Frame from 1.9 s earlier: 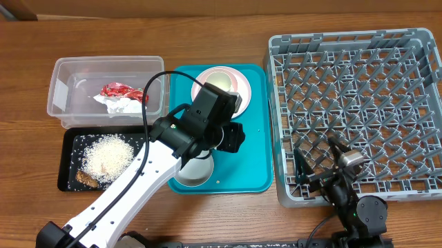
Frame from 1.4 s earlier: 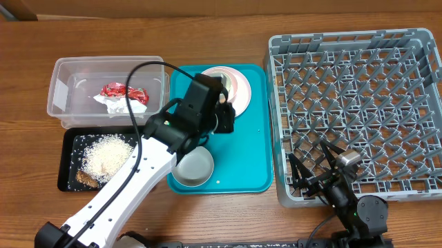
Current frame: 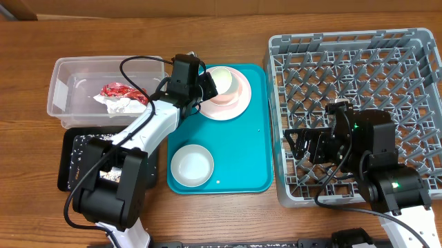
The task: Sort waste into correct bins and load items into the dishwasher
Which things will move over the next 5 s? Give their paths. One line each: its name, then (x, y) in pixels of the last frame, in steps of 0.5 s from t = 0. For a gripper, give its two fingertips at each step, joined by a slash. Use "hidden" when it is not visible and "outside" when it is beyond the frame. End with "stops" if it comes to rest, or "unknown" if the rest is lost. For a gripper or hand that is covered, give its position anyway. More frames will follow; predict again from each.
white cup: (222, 81) (232, 71) (248, 92) (261, 108) (262, 109) (262, 109) (262, 107) (263, 103) (266, 100) (271, 97) (267, 103)
robot's left gripper: (211, 84)/(211, 84) (212, 72)/(213, 72) (235, 92)/(235, 92) (251, 104)/(251, 104) (251, 104)/(251, 104) (251, 105)/(251, 104) (251, 105)/(251, 104) (241, 92)/(241, 91) (234, 87)/(234, 87) (230, 90)/(230, 90) (238, 97)/(238, 97)
robot's right gripper: (286, 133)/(316, 131) (286, 124)/(316, 120) (270, 138)/(289, 115) (264, 134)/(279, 112) (264, 131)/(273, 110) (264, 130)/(273, 110) (265, 126)/(273, 110) (266, 120)/(276, 106) (268, 116)/(279, 104) (270, 114)/(283, 106) (268, 119)/(278, 111)

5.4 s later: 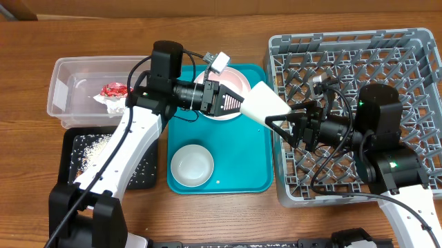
white cup: (265, 105) (267, 101) (287, 82) (299, 90) (301, 99) (296, 101) stops
robot's left gripper: (251, 107)/(251, 107) (251, 107)/(251, 107) (233, 100)/(235, 99) (224, 106)/(226, 105) (220, 108)/(223, 107) (219, 108)/(223, 106) (219, 105)/(224, 103) (206, 107)/(210, 106) (153, 94)/(176, 85) (115, 109)/(145, 92) (113, 109)/(144, 92)
robot's right gripper: (268, 119)/(278, 111) (269, 114)/(280, 105) (285, 95)/(303, 92) (294, 100)/(314, 101) (296, 107)/(316, 109) (291, 109)/(320, 112) (287, 101)/(315, 104) (266, 117)/(290, 117) (220, 148)/(237, 137) (180, 179)/(195, 163) (175, 178)/(186, 167)

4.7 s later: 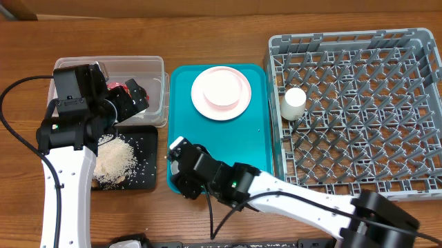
white bowl: (192, 165) (192, 165) (192, 165) (193, 165) (194, 164) (196, 162) (204, 153) (206, 152) (222, 130) (260, 105) (294, 127)
robot's right gripper: (173, 177)/(188, 162) (174, 179)/(183, 170) (174, 181)/(183, 172) (178, 180)/(182, 175) (178, 179)/(182, 175) (182, 182)/(188, 175) (187, 171)/(198, 162) (192, 169)/(193, 167) (191, 147)/(191, 147) (266, 99)/(266, 99) (296, 123)/(296, 123)

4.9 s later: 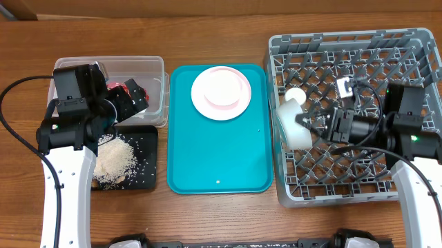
white bowl: (294, 125) (296, 140) (301, 145) (307, 143) (305, 148) (306, 153) (315, 154) (320, 158) (314, 168) stops
robot's right gripper: (296, 120)/(296, 120) (302, 134)/(302, 134) (303, 140)/(303, 140) (314, 135)/(314, 135) (311, 144)/(311, 144) (312, 141)/(312, 142) (321, 131)/(326, 134) (341, 121)/(353, 130) (334, 134)/(344, 144) (281, 132)/(294, 131) (251, 118)/(269, 113)

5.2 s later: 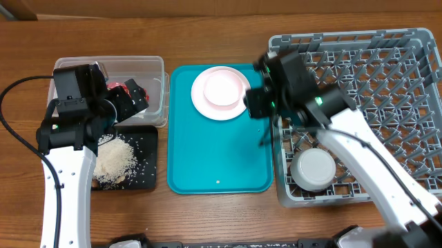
robot's right gripper: (245, 100)/(263, 96) (203, 91)/(234, 83) (207, 93)/(216, 90) (204, 93)/(214, 90) (206, 99)/(214, 97) (209, 102)/(216, 100) (208, 103)/(218, 99) (209, 100)/(217, 97) (211, 103)/(217, 101) (214, 98)/(214, 98) (220, 89)/(220, 89)

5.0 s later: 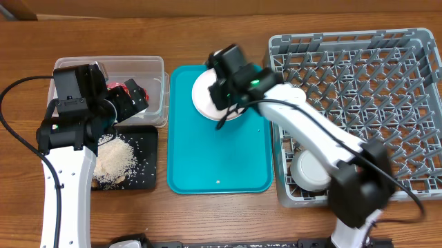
pink bowl: hidden (286, 39) (307, 46) (303, 54) (305, 55) (312, 60) (315, 65) stops
robot's right gripper: (220, 89)/(220, 89) (286, 36)/(286, 36) (310, 45)/(310, 45) (308, 50)/(308, 50) (308, 50)/(308, 50) (329, 49)/(329, 53) (357, 54)/(357, 59) (347, 49)/(347, 49) (312, 57)/(312, 57) (323, 64)/(323, 64) (324, 56)/(326, 56)

